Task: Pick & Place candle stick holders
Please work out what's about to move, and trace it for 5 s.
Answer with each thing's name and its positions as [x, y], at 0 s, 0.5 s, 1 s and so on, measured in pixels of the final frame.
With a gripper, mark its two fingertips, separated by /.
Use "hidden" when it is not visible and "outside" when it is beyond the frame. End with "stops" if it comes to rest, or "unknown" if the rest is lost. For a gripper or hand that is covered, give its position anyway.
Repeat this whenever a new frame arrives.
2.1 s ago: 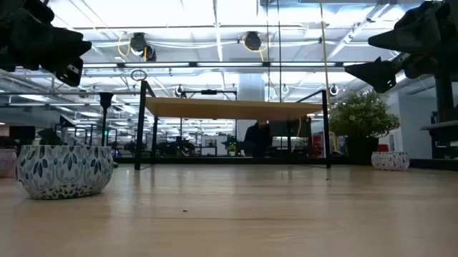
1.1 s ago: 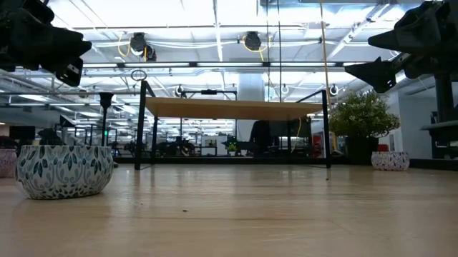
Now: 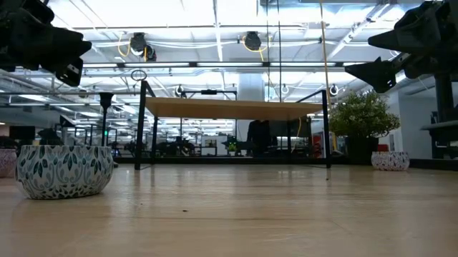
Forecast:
robot's left gripper: [89, 44]/[81, 38] [93, 45]/[86, 39] [100, 7]/outside [109, 34]/[110, 30] [112, 40]/[114, 36] [105, 75]/[108, 73] [98, 81]/[101, 79] [112, 71]/[116, 69] [101, 76]/[106, 76] [108, 85]/[112, 85] [102, 88]/[106, 88]

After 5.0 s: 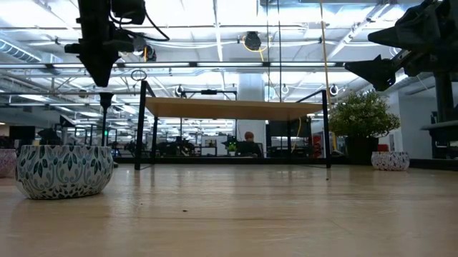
black candlestick holder: [104, 131] [104, 131] [104, 131] [104, 131] [104, 131] [104, 131] [104, 131] [104, 131] [105, 130] [102, 118] [100, 72]
robot's left gripper: [102, 88]/[106, 88] [101, 88]/[105, 88] [104, 98]/[108, 99] [104, 101]/[108, 101] [102, 97]/[106, 97] [102, 96]/[107, 96] [106, 88]/[111, 88] [99, 95]/[107, 95] [101, 108]/[107, 108] [102, 99]/[102, 99] [99, 33]/[99, 33]
robot's right gripper: [369, 49]/[349, 75] [369, 49]/[349, 75] [369, 49]/[349, 75] [369, 49]/[349, 75] [369, 49]/[349, 75] [369, 49]/[349, 75] [369, 49]/[349, 75] [369, 49]/[349, 75] [369, 49]/[349, 75] [368, 50]/[349, 75] [356, 44]/[347, 74]

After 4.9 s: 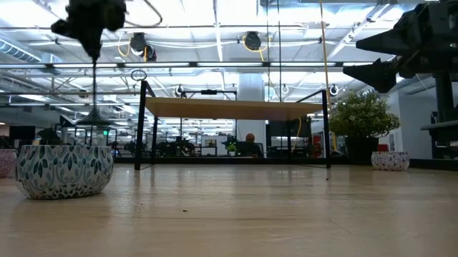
black candlestick holder: [94, 86] [114, 34] [162, 16] [199, 8] [216, 4] [220, 6] [221, 8] [228, 14] [241, 23] [252, 28] [255, 31]
robot's left gripper: [96, 52]/[96, 52] outside outside outside outside outside outside outside outside outside outside
robot's right gripper: [358, 54]/[347, 78] [352, 33]/[347, 63] [324, 3]/[319, 31] outside outside outside outside outside/[223, 8] outside/[225, 29] [218, 3]/[225, 28] [221, 9]/[225, 24]

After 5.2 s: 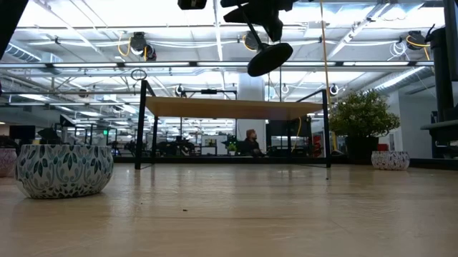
black candlestick holder: [255, 31] [255, 30] [255, 31] [253, 35] [255, 33] [262, 33] [266, 49] [270, 62] [273, 71] [274, 74] [272, 80]
robot's left gripper: outside outside [224, 4]/outside outside outside outside outside outside [139, 11]/outside [140, 8]/outside [140, 7]/outside
robot's right gripper: [221, 12]/[224, 23] [222, 16]/[222, 16] [223, 18]/[223, 18] [224, 25]/[225, 25] [230, 10]/[230, 10] [253, 12]/[253, 13] [260, 42]/[260, 42] [266, 54]/[266, 54] [270, 58]/[270, 58] [269, 62]/[270, 62] [267, 67]/[267, 67]

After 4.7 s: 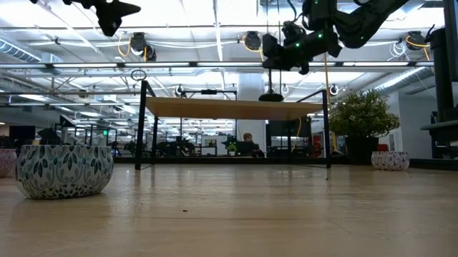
robot's left gripper: [140, 8]/outside [140, 7]/outside [140, 6]/outside [142, 3]/outside [141, 2]/outside [141, 2]/outside [141, 2]/outside [141, 1]/outside [141, 0]/outside [140, 0]/outside outside
robot's right gripper: [266, 64]/[267, 64] [267, 73]/[267, 73] [269, 68]/[269, 69] [274, 68]/[274, 68] [271, 73]/[271, 73] [271, 77]/[272, 77] [271, 78]/[272, 78] [269, 81]/[277, 82] [279, 72]/[290, 73] [289, 52]/[294, 54] [296, 32]/[297, 32]

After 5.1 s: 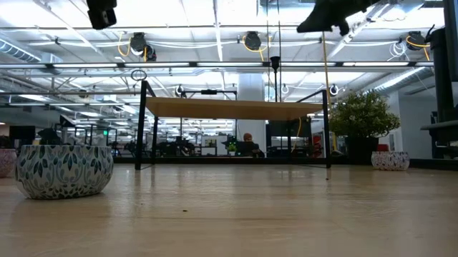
robot's right gripper: [300, 28]/[301, 29] [314, 30]/[314, 30] [327, 34]/[327, 34] stops

